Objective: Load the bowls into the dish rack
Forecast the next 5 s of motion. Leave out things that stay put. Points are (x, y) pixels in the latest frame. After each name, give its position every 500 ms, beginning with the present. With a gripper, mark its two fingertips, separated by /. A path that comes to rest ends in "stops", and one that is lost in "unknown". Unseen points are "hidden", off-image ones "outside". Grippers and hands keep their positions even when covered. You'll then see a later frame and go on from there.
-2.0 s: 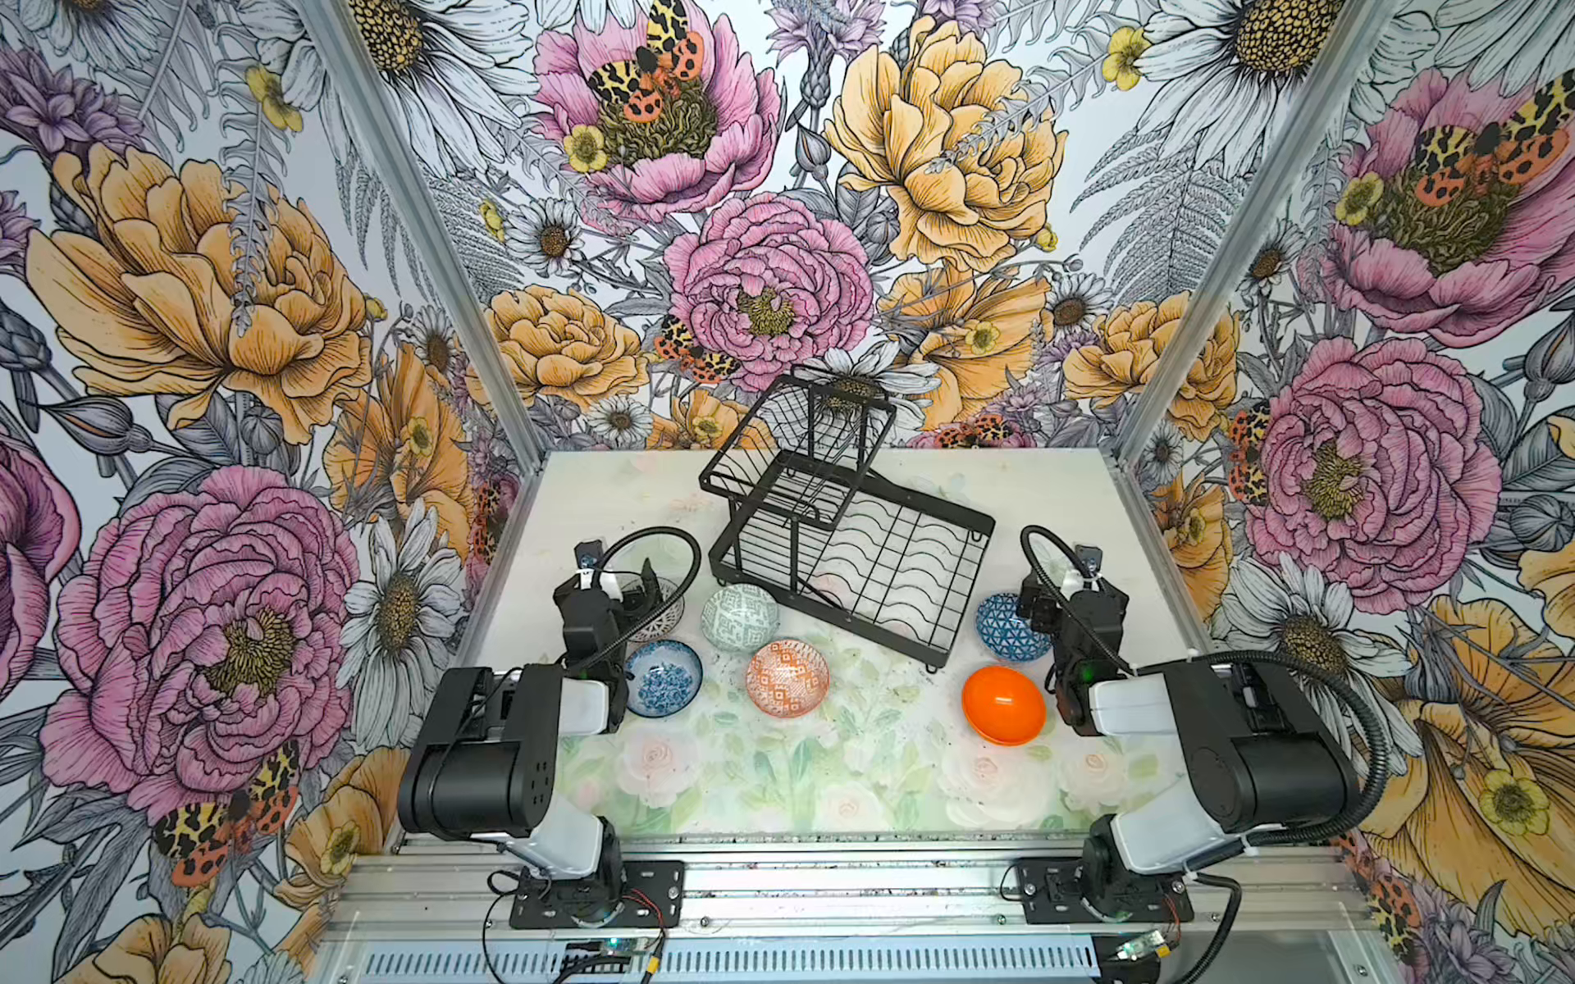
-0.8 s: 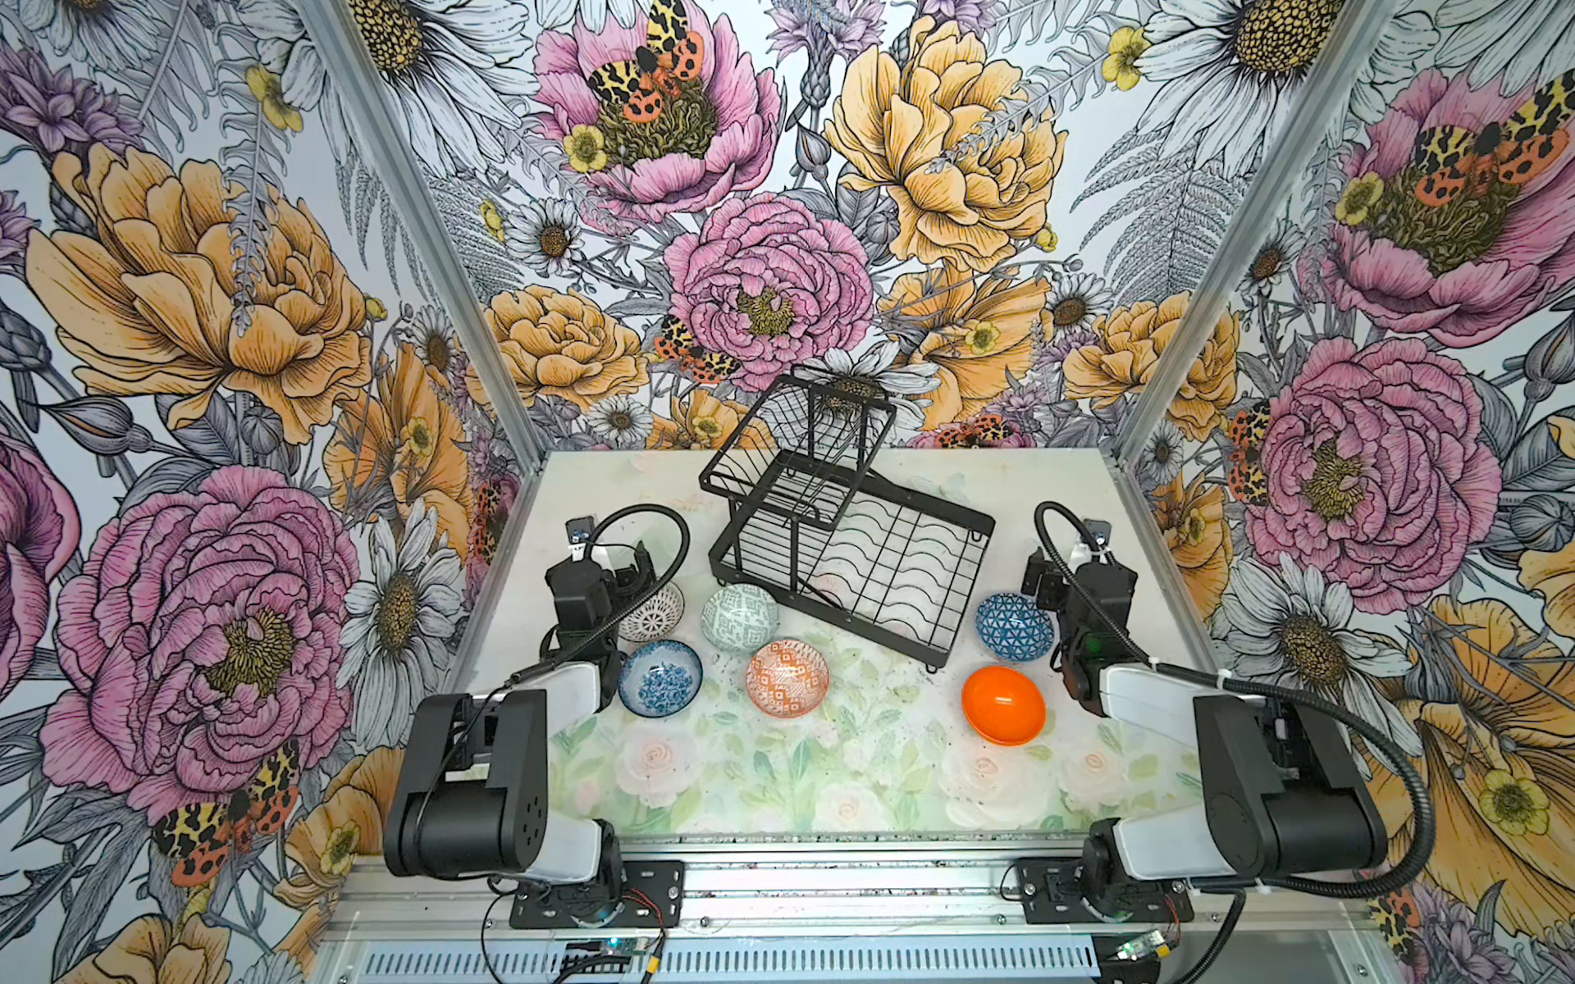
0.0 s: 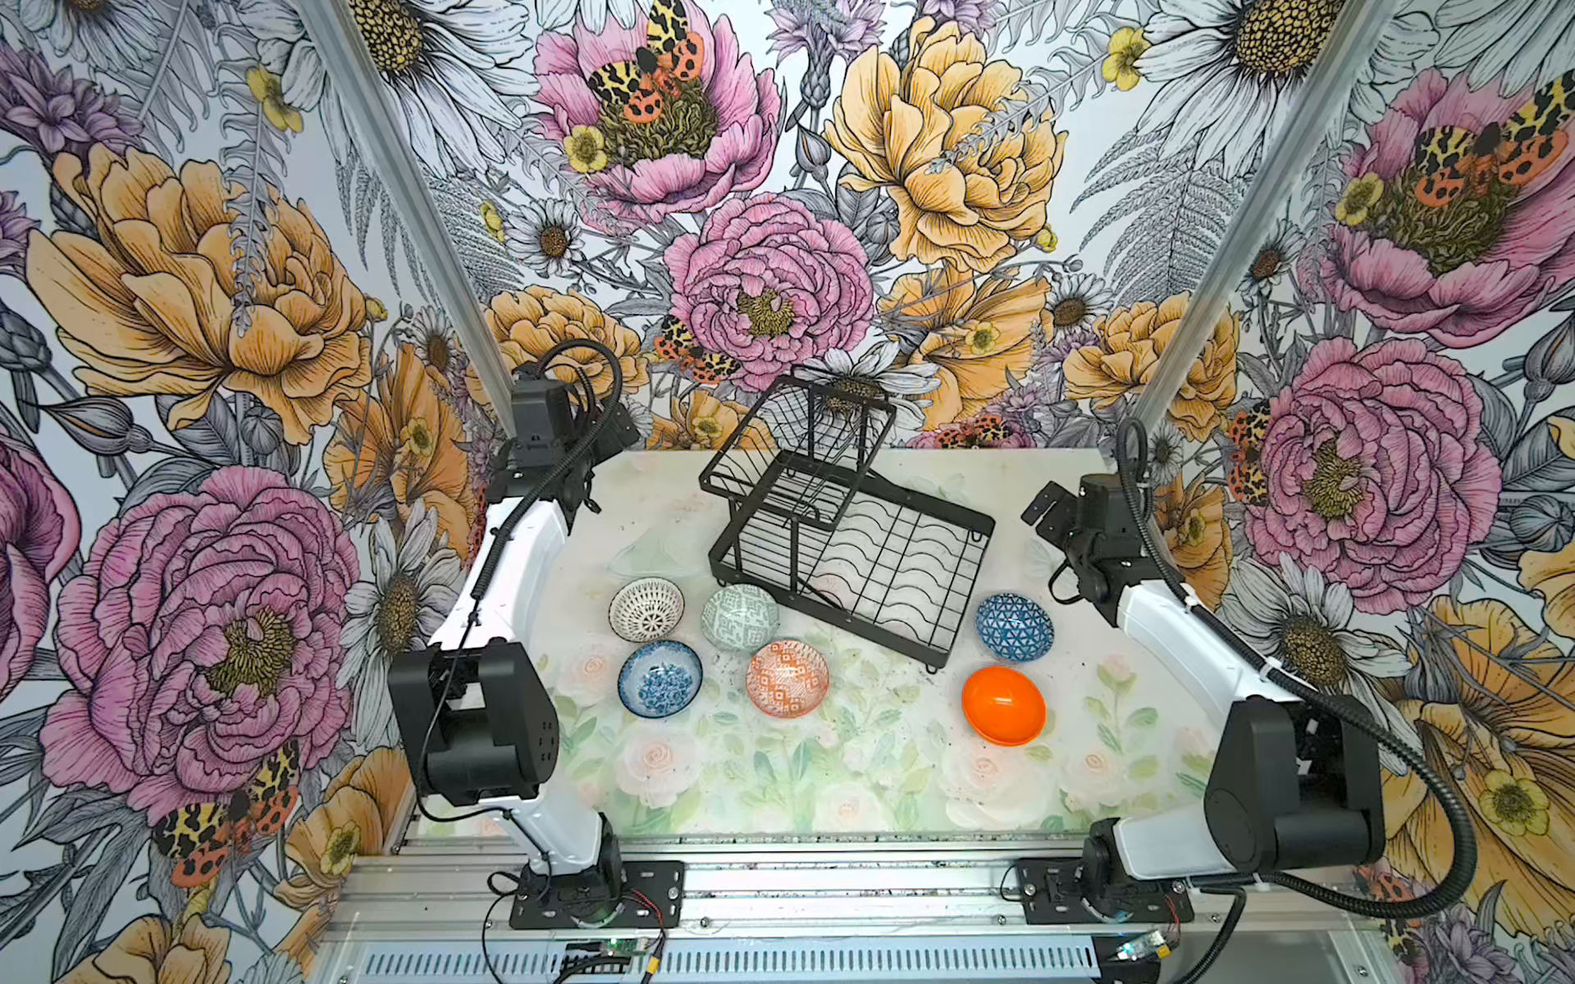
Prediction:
black wire dish rack: (842, 524) (842, 524) (842, 524) (813, 514) (790, 507) (790, 507) (790, 507) (798, 503) (819, 492) (832, 482) (832, 477)
left gripper: (598, 403)/(633, 428) (689, 433)/(709, 460) (704, 440)/(716, 458) (685, 451)/(697, 468) (669, 461)/(681, 478) (667, 464)/(680, 482) (669, 472)/(682, 490) (677, 471)/(690, 489) (679, 483)/(698, 501) (660, 513)/(689, 535) (646, 535)/(675, 562)
right gripper: (1024, 517)/(1051, 485) (955, 541)/(979, 514) (940, 536)/(957, 512) (909, 525)/(924, 502) (886, 519)/(901, 495) (892, 539)/(907, 512) (882, 590)/(893, 563) (903, 586)/(912, 563) (928, 562)/(934, 540) (938, 541)/(941, 519) (937, 544)/(941, 519)

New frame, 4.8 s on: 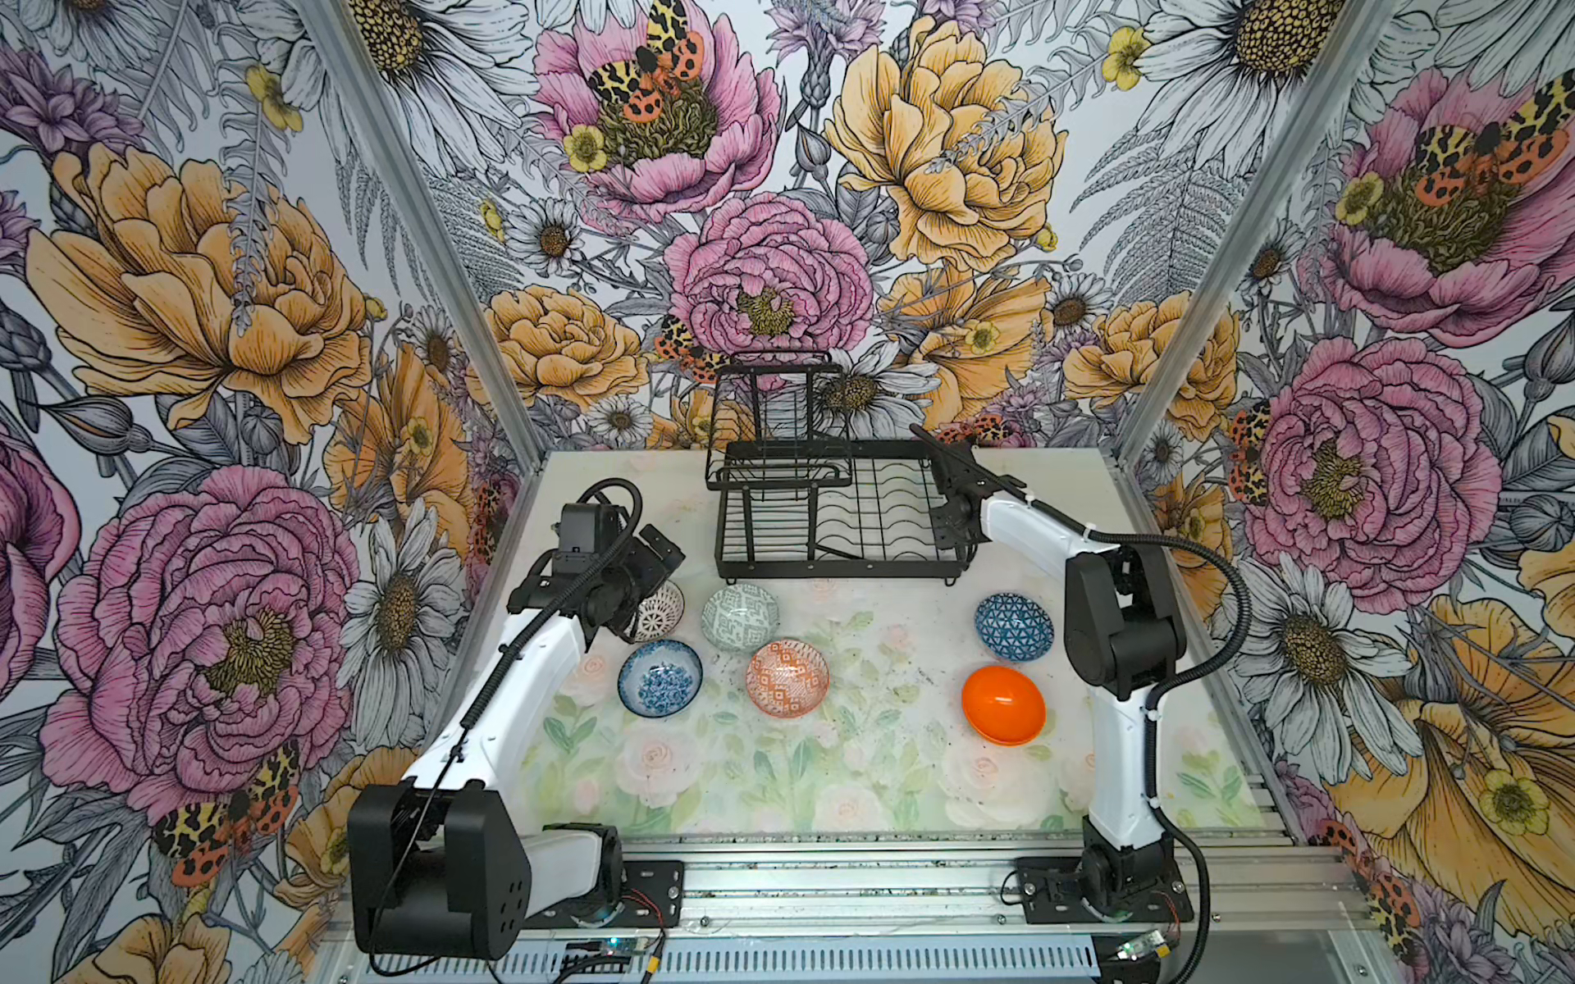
white bowl with brown pattern: (645, 608) (645, 608) (645, 608) (645, 608) (645, 608) (636, 605) (609, 573) (623, 492) (709, 394) (786, 370) (818, 381)
left gripper: (652, 529)/(682, 556) (636, 544)/(664, 571) (620, 558)/(647, 585) (616, 578)/(638, 602) (613, 598)/(628, 618) (603, 609)/(616, 627) (582, 585)/(595, 603) (598, 512)/(611, 527) (679, 415)/(691, 430) (760, 393)/(774, 404) (797, 405)/(812, 415)
right gripper: (935, 534)/(938, 512) (939, 558)/(946, 529) (942, 583)/(955, 546) (929, 601)/(939, 563) (916, 619)/(923, 580) (909, 630)/(914, 590) (904, 598)/(910, 559) (896, 497)/(906, 476) (903, 364)/(920, 387) (884, 304)/(903, 355) (855, 300)/(877, 355)

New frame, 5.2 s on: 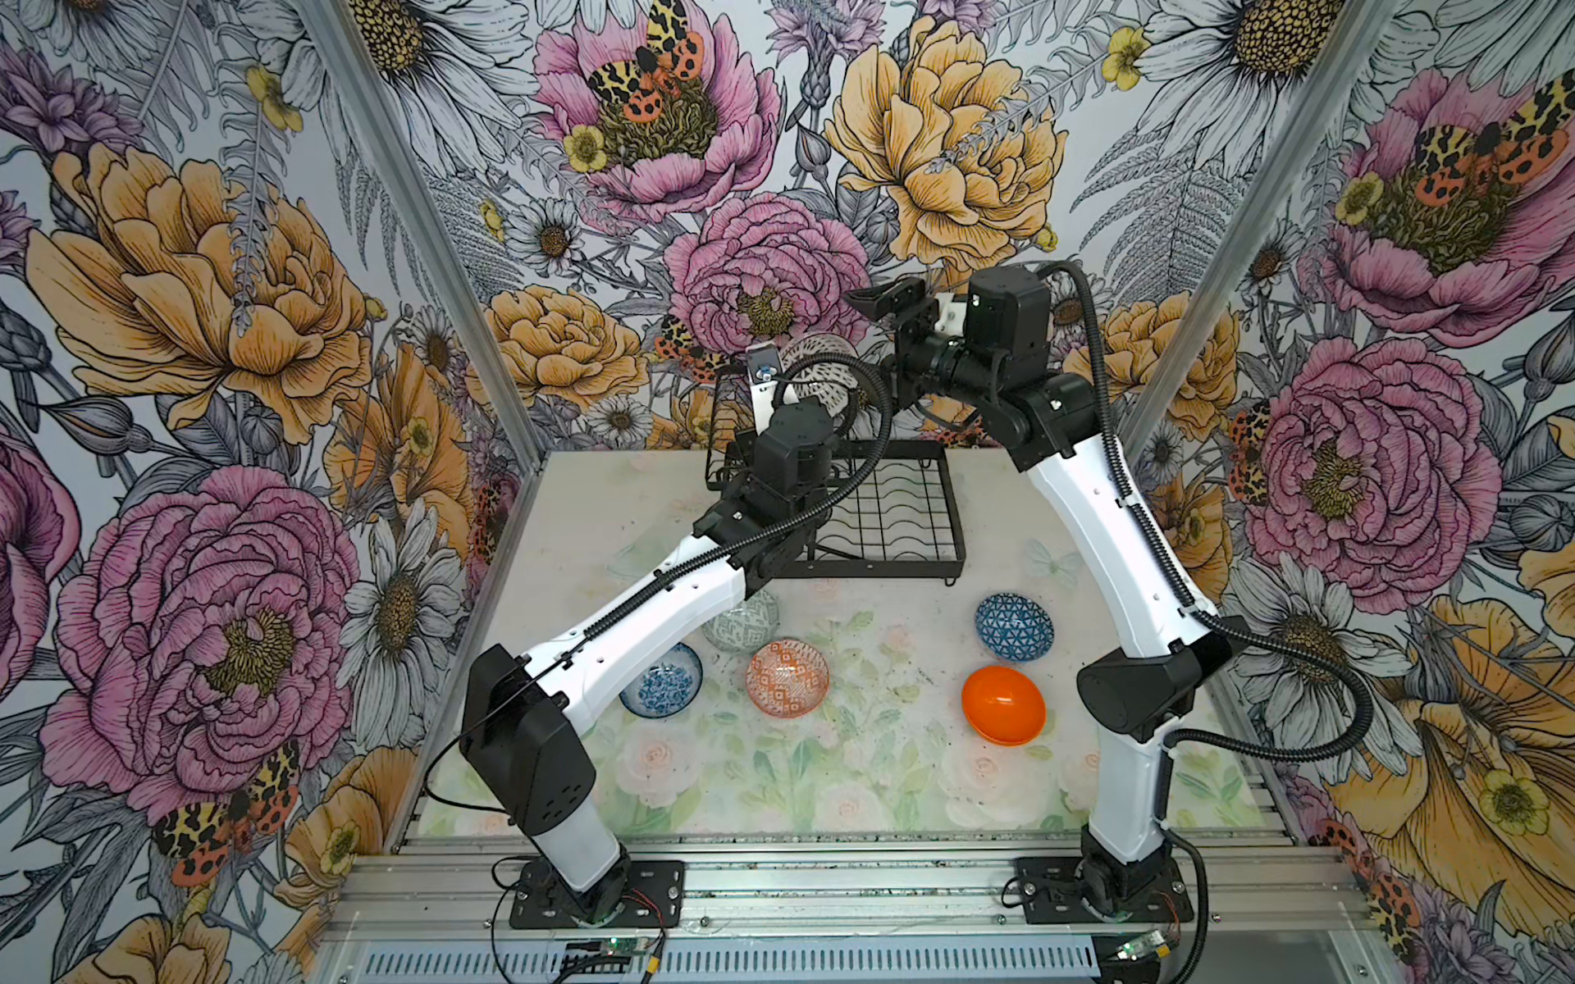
white bowl with brown pattern: (819, 381) (834, 389) (861, 392) (888, 395) (916, 399) (938, 443) (927, 472) (889, 481) (870, 469) (844, 462) (828, 460)
left gripper: (800, 406)/(815, 416) (810, 413)/(824, 423) (794, 410)/(820, 420) (779, 407)/(816, 417) (763, 403)/(812, 413) (795, 443)/(837, 467) (769, 442)/(795, 472) (787, 451)/(807, 480) stops
right gripper: (847, 300)/(869, 354) (832, 337)/(851, 367) (855, 346)/(873, 370) (878, 355)/(894, 373) (901, 364)/(916, 376) (925, 413)/(938, 426) (921, 448)/(931, 460) (877, 455)/(887, 468) (853, 441)/(862, 455) (841, 442)/(851, 455) (823, 441)/(830, 456)

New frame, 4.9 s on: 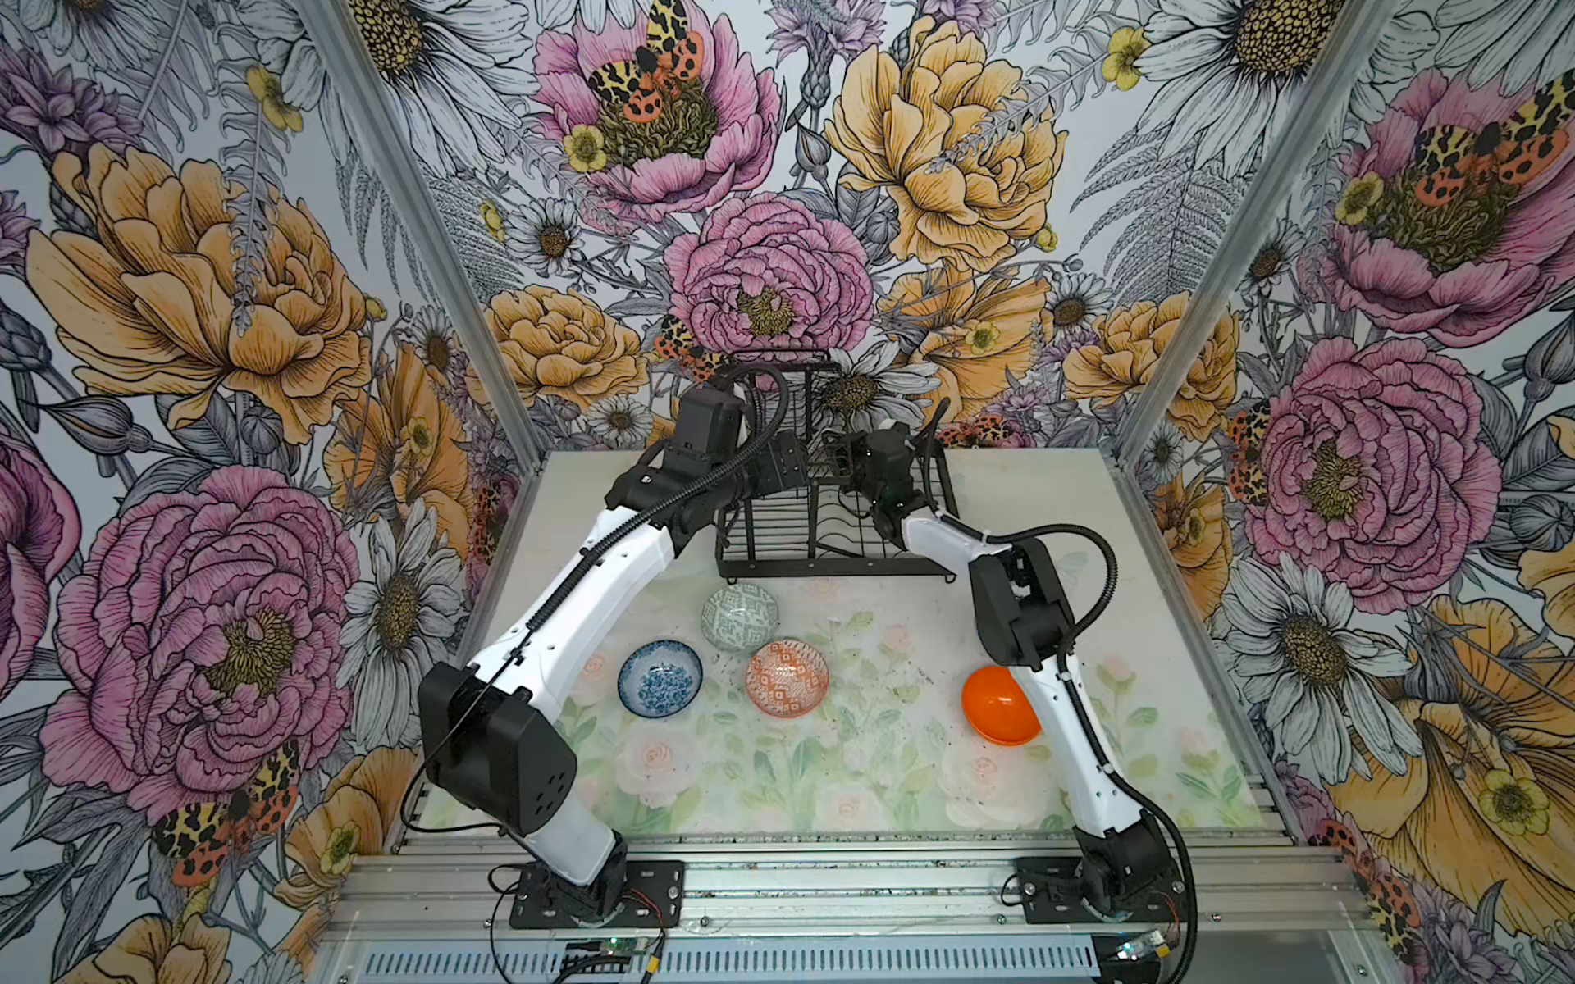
left gripper: (792, 445)/(807, 475) (787, 445)/(802, 475) (787, 450)/(802, 480) (787, 455)/(802, 485) (786, 459)/(801, 489) (783, 462)/(797, 492) (778, 462)/(792, 492) (778, 462)/(792, 492) (778, 462)/(792, 492) (775, 460)/(790, 490) (765, 465)/(780, 497)

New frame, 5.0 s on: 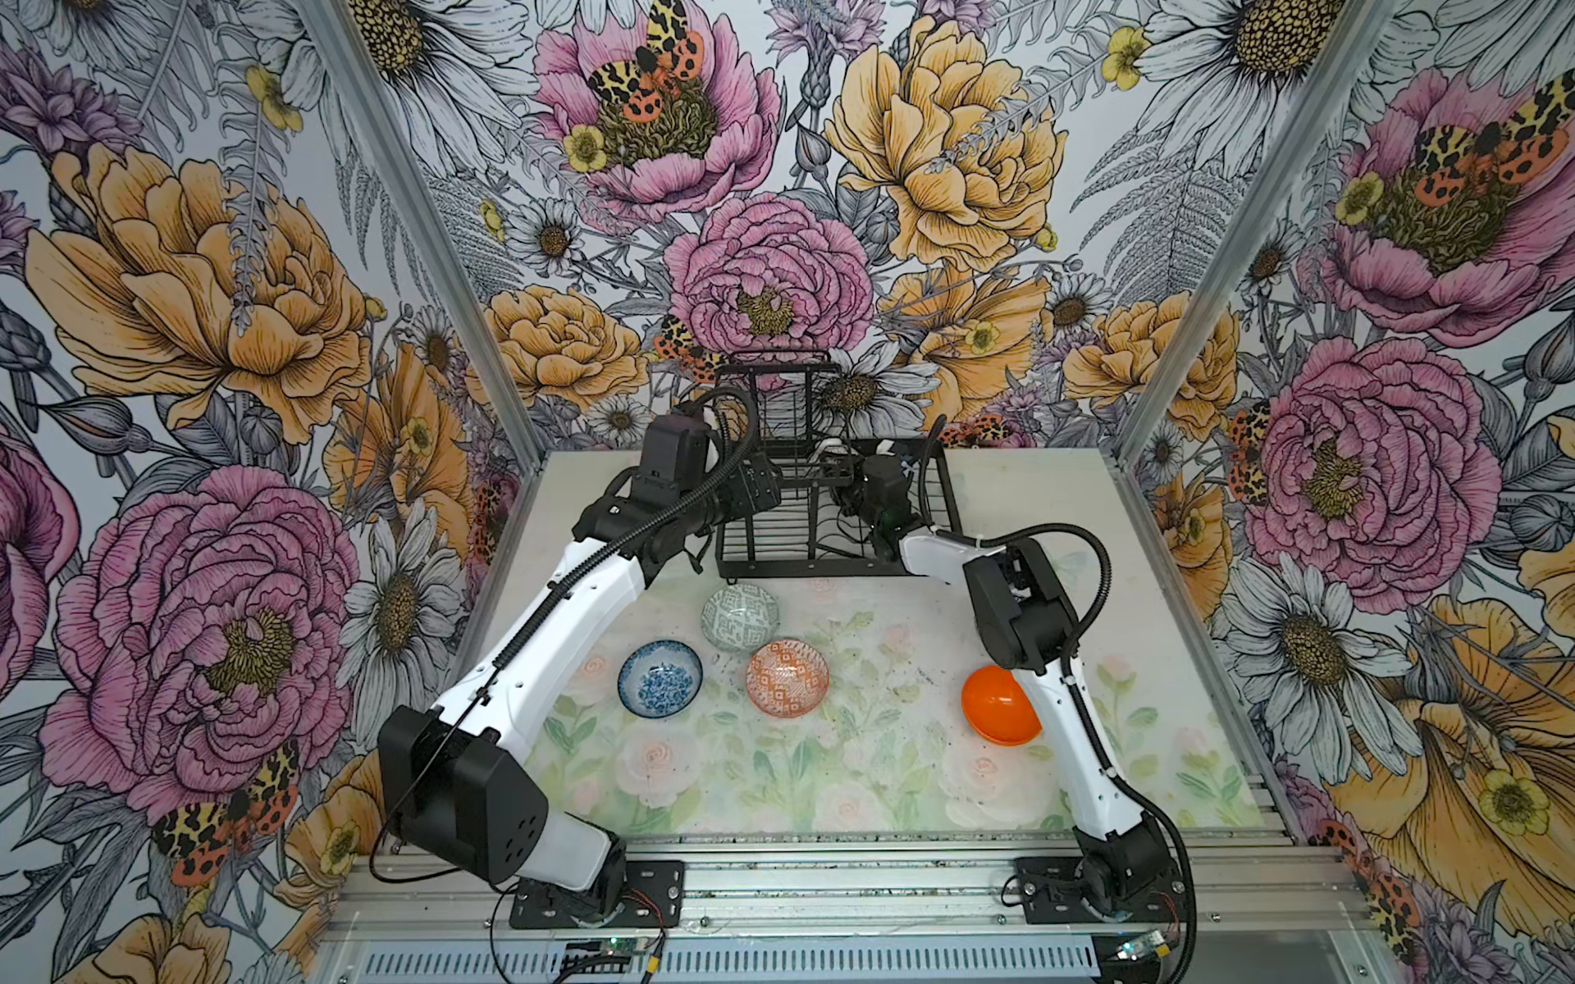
left gripper: (765, 465)/(780, 497) (763, 465)/(780, 497) (765, 465)/(783, 497) (763, 465)/(780, 497) (735, 493)/(757, 526) (704, 529)/(730, 562) (669, 580)/(697, 609) (643, 620)/(672, 646) (632, 645)/(660, 667) (630, 654)/(654, 676) (630, 661)/(650, 680)
right gripper: (827, 450)/(824, 477) (839, 445)/(844, 480) (844, 440)/(851, 477) (854, 438)/(869, 475) (891, 473)/(910, 507) (910, 522)/(930, 554) (903, 591)/(918, 623) (892, 627)/(904, 659) (877, 613)/(887, 645) (854, 619)/(873, 656) (829, 630)/(859, 673)

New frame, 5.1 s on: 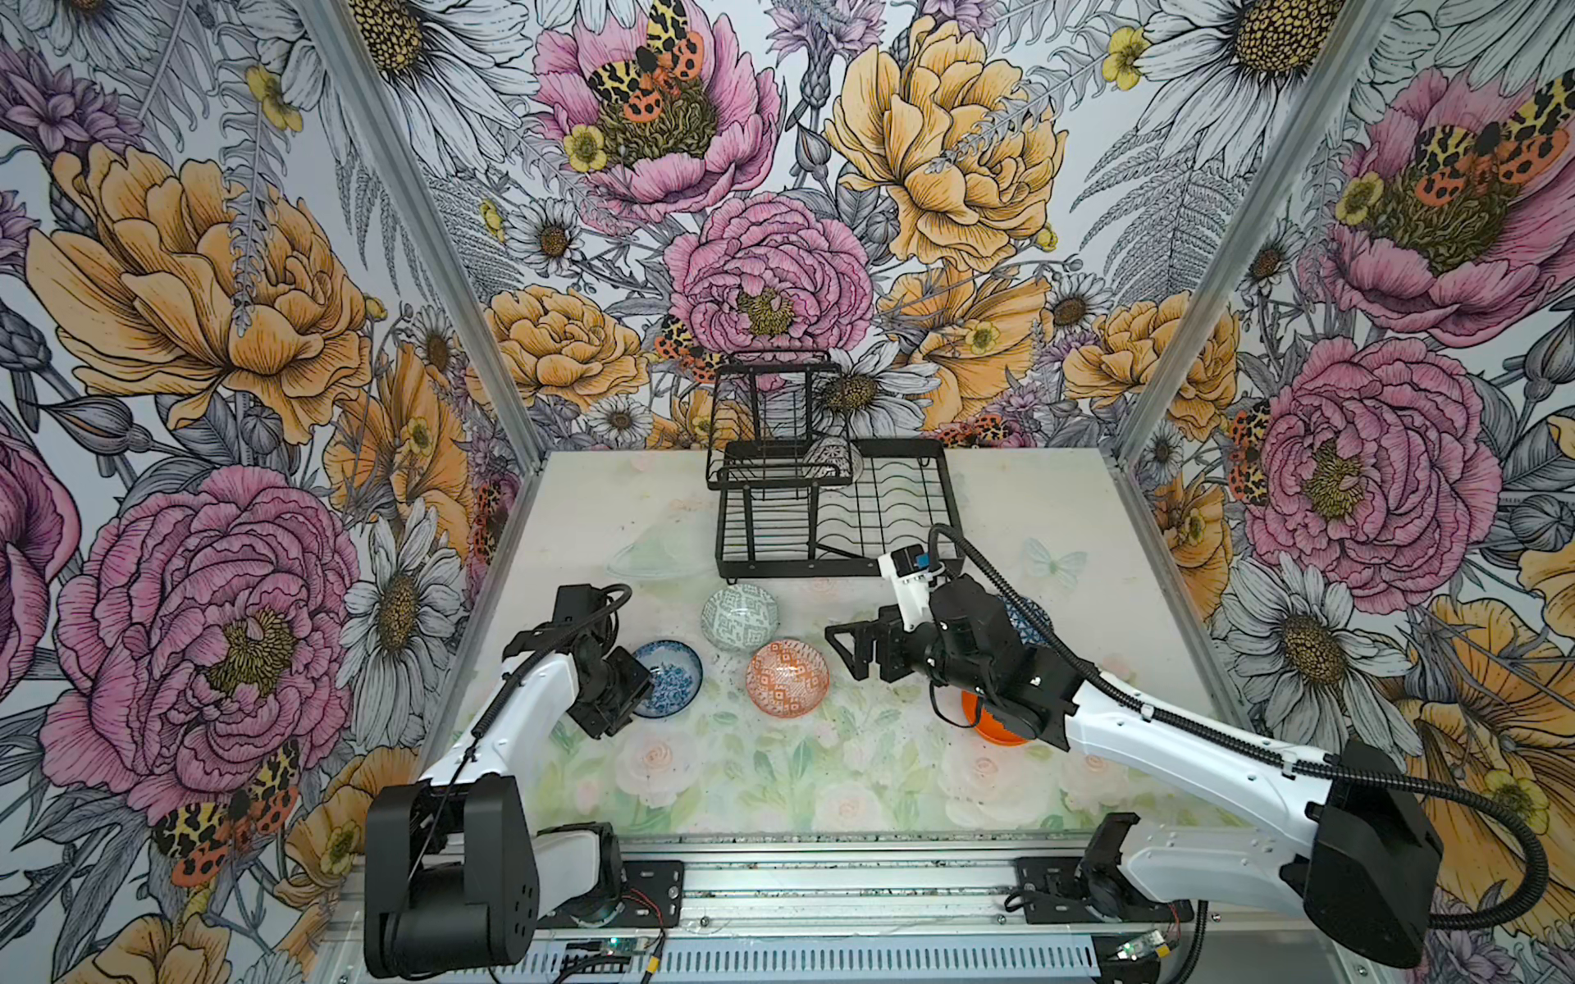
blue floral bowl: (660, 676) (661, 669) (654, 626) (660, 525) (749, 433) (816, 392) (835, 385) (841, 386) (842, 386) (844, 384) (888, 359)
left gripper: (630, 662)/(650, 681) (634, 662)/(649, 675) (629, 629)/(643, 641) (640, 548)/(654, 560) (724, 457)/(739, 467) (791, 415)/(806, 425) (810, 409)/(825, 419) (814, 415)/(829, 425) (815, 418)/(832, 428) (805, 416)/(847, 428) (765, 403)/(817, 413)
right gripper: (824, 632)/(856, 676) (830, 639)/(865, 685) (835, 619)/(870, 667) (845, 492)/(870, 542) (876, 355)/(899, 410) (866, 291)/(888, 355) (853, 294)/(875, 354) (851, 318)/(867, 356) (844, 330)/(859, 352) (844, 330)/(859, 349) (883, 322)/(898, 342)

